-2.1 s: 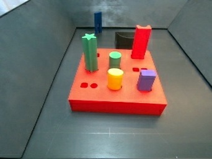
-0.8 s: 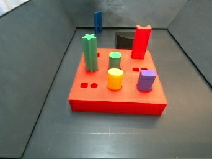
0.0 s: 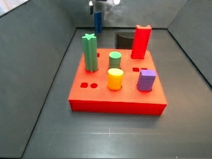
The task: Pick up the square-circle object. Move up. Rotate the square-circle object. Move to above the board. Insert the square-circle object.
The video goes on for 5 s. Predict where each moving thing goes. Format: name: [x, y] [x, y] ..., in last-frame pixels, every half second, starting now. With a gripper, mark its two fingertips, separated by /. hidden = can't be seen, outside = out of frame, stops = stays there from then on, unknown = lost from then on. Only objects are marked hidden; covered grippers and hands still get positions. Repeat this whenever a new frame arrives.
blue square-circle peg: [98, 23] [98, 23] [98, 23] [99, 21] [100, 16] [99, 9] [96, 3] [94, 1] [93, 1] [93, 1] [92, 5]
gripper: [105, 20]/[93, 15] [105, 21]/[93, 17] [101, 20]/[96, 18] [102, 18]/[97, 16] [103, 14]/[98, 12] [102, 4]/[96, 3] outside outside outside outside outside

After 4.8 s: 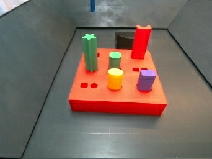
blue square-circle peg: [93, 1] [92, 13] [93, 25] [94, 34] [94, 34] [94, 34] [94, 34] [94, 34] [94, 34] [94, 34] hidden
gripper: outside [98, 6]/[88, 6] [99, 22]/[89, 21] [99, 32]/[90, 32] [103, 32]/[86, 32] [105, 22]/[84, 22] [104, 17]/[84, 16] [103, 19]/[85, 15] [100, 20]/[88, 14] [96, 20]/[91, 14] [93, 21]/[94, 14]

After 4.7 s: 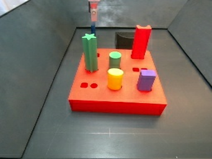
blue square-circle peg: [94, 34] hidden hidden hidden hidden [79, 7] [78, 3] hidden hidden hidden hidden
gripper: [95, 20]/[93, 13] [93, 24]/[94, 17] [93, 38]/[94, 30] [92, 36]/[93, 32] [87, 23]/[87, 20] [81, 6]/[82, 3] outside outside outside outside outside

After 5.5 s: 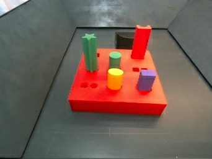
blue square-circle peg: hidden hidden hidden [85, 24] [83, 41] [81, 57] [85, 62] [86, 65] [86, 69] [85, 72] [84, 77]
gripper: outside outside outside [95, 32]/[77, 31] [93, 56]/[76, 54] [92, 63]/[76, 61] [97, 64]/[81, 63] [95, 67]/[80, 66] [96, 71]/[80, 70] [95, 75]/[80, 74] [93, 79]/[78, 79]

